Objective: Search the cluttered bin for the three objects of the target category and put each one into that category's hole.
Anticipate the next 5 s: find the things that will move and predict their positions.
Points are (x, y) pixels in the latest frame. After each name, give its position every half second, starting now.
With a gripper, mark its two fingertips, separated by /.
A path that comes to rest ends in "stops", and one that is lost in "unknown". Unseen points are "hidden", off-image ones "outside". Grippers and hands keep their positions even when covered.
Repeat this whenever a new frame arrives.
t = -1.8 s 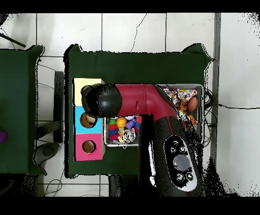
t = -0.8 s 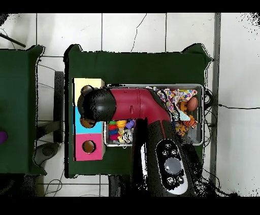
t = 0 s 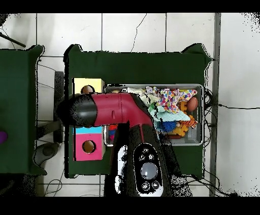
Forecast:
gripper: (97, 105)/(97, 105) (92, 109)/(94, 106) (91, 111)/(94, 103) (90, 110)/(94, 101) (101, 103)/(106, 95) (138, 88)/(144, 83) (143, 96)/(149, 91) (132, 101)/(137, 94) (130, 107)/(134, 101) (131, 105)/(135, 97) (134, 105)/(138, 97)

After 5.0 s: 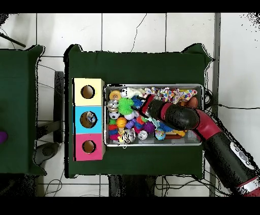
gripper: (133, 104)/(137, 97) (136, 106)/(140, 98) (137, 106)/(141, 99) (138, 109)/(142, 102) (138, 112)/(142, 106) (138, 114)/(142, 108) (138, 115)/(142, 108) (137, 114)/(141, 108) (137, 114)/(141, 107) stops

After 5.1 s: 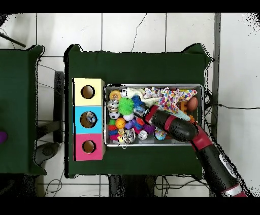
gripper: (137, 112)/(141, 105) (136, 111)/(140, 105) (138, 108)/(138, 108) (137, 109)/(137, 109) (138, 110)/(138, 110) (138, 111)/(138, 111) (138, 111)/(138, 111) (136, 115)/(140, 107) (136, 115)/(140, 108) (134, 116)/(138, 108) (134, 116)/(137, 108)

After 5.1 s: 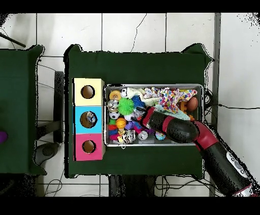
gripper: (134, 116)/(137, 108) (133, 114)/(137, 107) (132, 112)/(136, 105) (132, 113)/(136, 106) (133, 113)/(137, 106) (132, 112)/(136, 105) (133, 109)/(137, 102) (137, 108)/(140, 101) (135, 109)/(138, 102) (135, 109)/(137, 104) (135, 107)/(135, 107)

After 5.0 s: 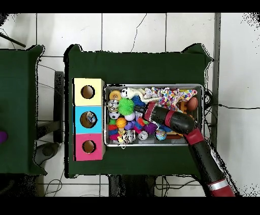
gripper: (135, 107)/(135, 107) (137, 108)/(137, 108) (140, 111)/(140, 111) (143, 111)/(143, 111) (144, 110)/(144, 110) (143, 113)/(145, 106) (143, 114)/(145, 106) (142, 114)/(144, 106) (140, 114)/(143, 106) (139, 113)/(141, 105) (135, 110)/(138, 103)

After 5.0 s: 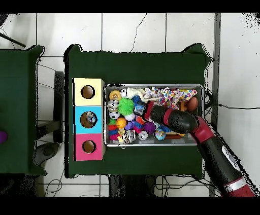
gripper: (135, 110)/(138, 103) (133, 109)/(135, 102) (128, 124)/(128, 116) (129, 130)/(127, 123) (129, 117)/(130, 110) (130, 111)/(131, 103) (132, 109)/(134, 101) (132, 108)/(134, 100) (131, 105)/(133, 97) (133, 103)/(135, 95) (137, 100)/(139, 93)

